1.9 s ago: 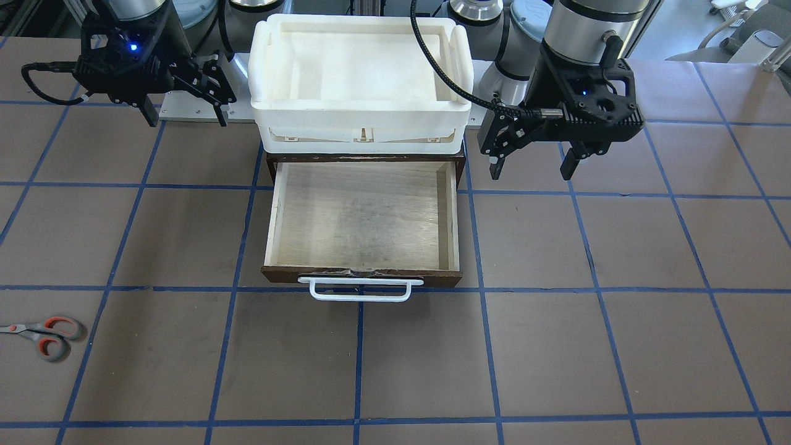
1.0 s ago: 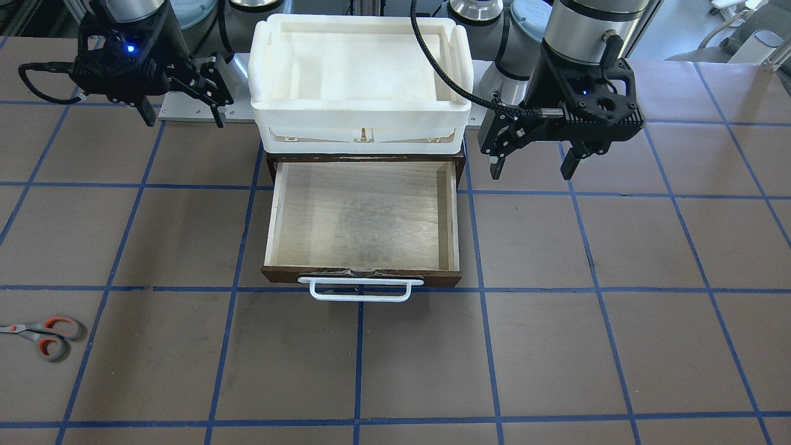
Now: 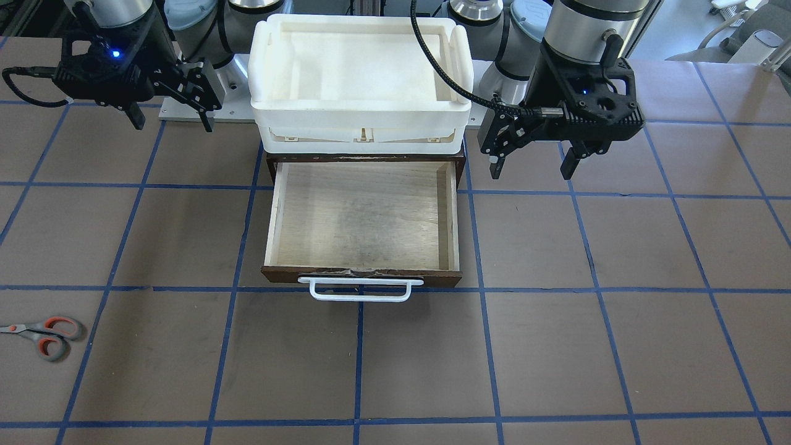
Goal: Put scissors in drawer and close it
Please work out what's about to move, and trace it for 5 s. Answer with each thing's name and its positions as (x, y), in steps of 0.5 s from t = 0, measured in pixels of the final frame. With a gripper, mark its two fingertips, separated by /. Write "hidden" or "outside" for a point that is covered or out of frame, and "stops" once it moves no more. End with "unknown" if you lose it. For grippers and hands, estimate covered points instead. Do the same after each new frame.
robot's right gripper: (196, 123)/(128, 121) (157, 134)/(87, 146) (109, 163)/(41, 197) (41, 203)/outside (8, 243)/outside (10, 262)/outside (13, 277)/outside (14, 280)/outside (13, 292)/outside (23, 292)/(11, 338) (30, 296)/(20, 336)

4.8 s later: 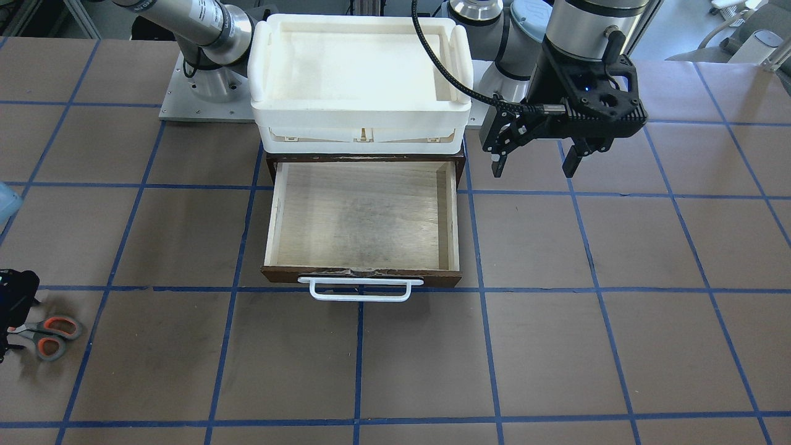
orange-handled scissors: (37, 335) (36, 328) (34, 321) (31, 313) (61, 279) (136, 256) (216, 233) (291, 213) (344, 203) (361, 212) (368, 227)
robot's right gripper: (28, 294)/(17, 337) (30, 304)/(24, 330) (20, 314)/(19, 322) (11, 309)/(10, 315) (36, 284)/(36, 291) (128, 247)/(127, 254) (228, 218)/(226, 225) (293, 196)/(291, 203) (331, 188)/(329, 194) (355, 192)/(354, 198) (355, 192)/(353, 203)

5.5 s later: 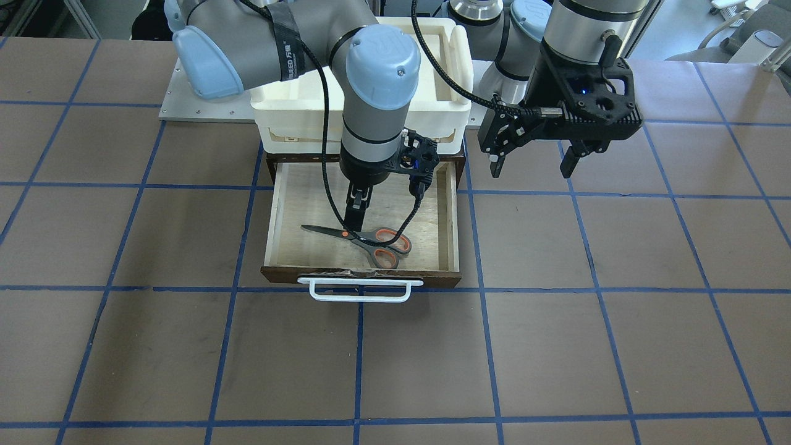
robot's left gripper: (561, 170)/(496, 171) (560, 170)/(496, 172) (560, 170)/(496, 172) (554, 174)/(490, 175) (546, 182)/(483, 183) (527, 207)/(471, 208) (509, 232)/(456, 232) (471, 266)/(418, 269) (423, 299)/(372, 310) (393, 317)/(343, 331) (389, 316)/(340, 326)
robot's right gripper: (357, 169)/(348, 212) (324, 172)/(287, 213) (241, 180)/(172, 200) (218, 173)/(146, 183) (210, 168)/(138, 175) (207, 169)/(137, 173) (208, 167)/(139, 170) stops

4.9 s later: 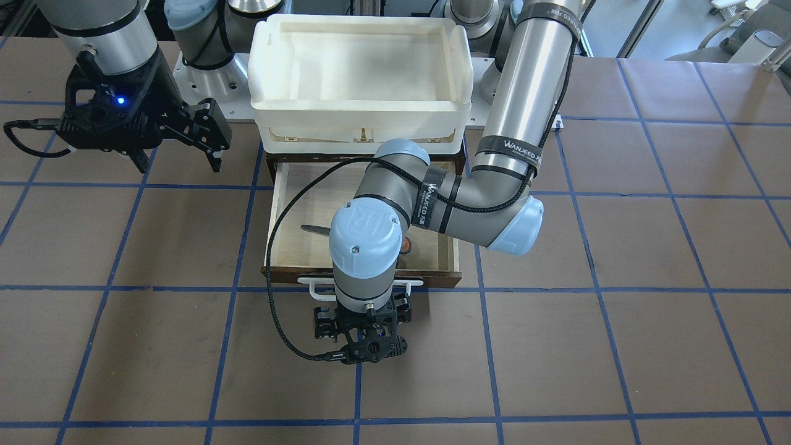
orange-handled scissors: (366, 242) (366, 242) (366, 242) (367, 240) (368, 232) (368, 224) (369, 208) hidden hidden hidden hidden
wooden drawer with white handle: (362, 225) (362, 225) (362, 225) (363, 223) (365, 215) (366, 208) (367, 195) (367, 183) (367, 171) (367, 158) (367, 159)
robot's left gripper: (388, 316)/(339, 327) (391, 314)/(343, 320) (393, 311)/(345, 315) (385, 303)/(337, 306) (385, 291)/(337, 294) (386, 276)/(336, 279) (387, 253)/(337, 255) (395, 228)/(346, 231) (397, 195)/(349, 197) (397, 182)/(351, 184) (400, 198)/(352, 200)

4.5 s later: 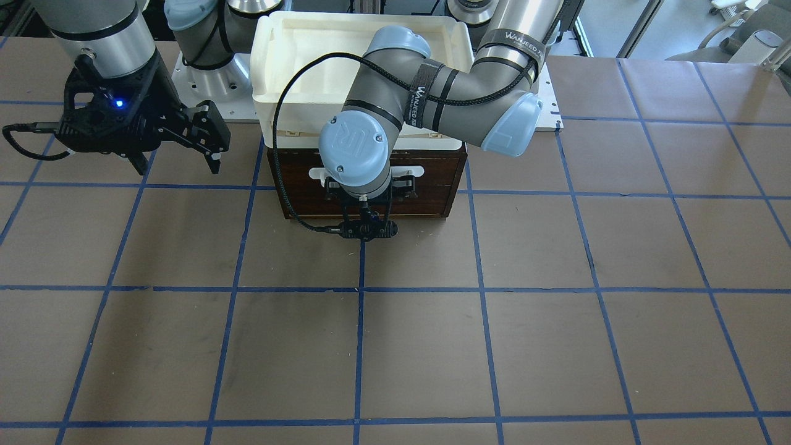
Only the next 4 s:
robot's left gripper: (397, 182)/(351, 184) (400, 198)/(352, 201) (409, 194)/(356, 196) (423, 140)/(361, 138) (463, 118)/(399, 118) (553, 117)/(490, 119) (571, 115)/(508, 113) (574, 127)/(510, 126) (592, 143)/(524, 143)

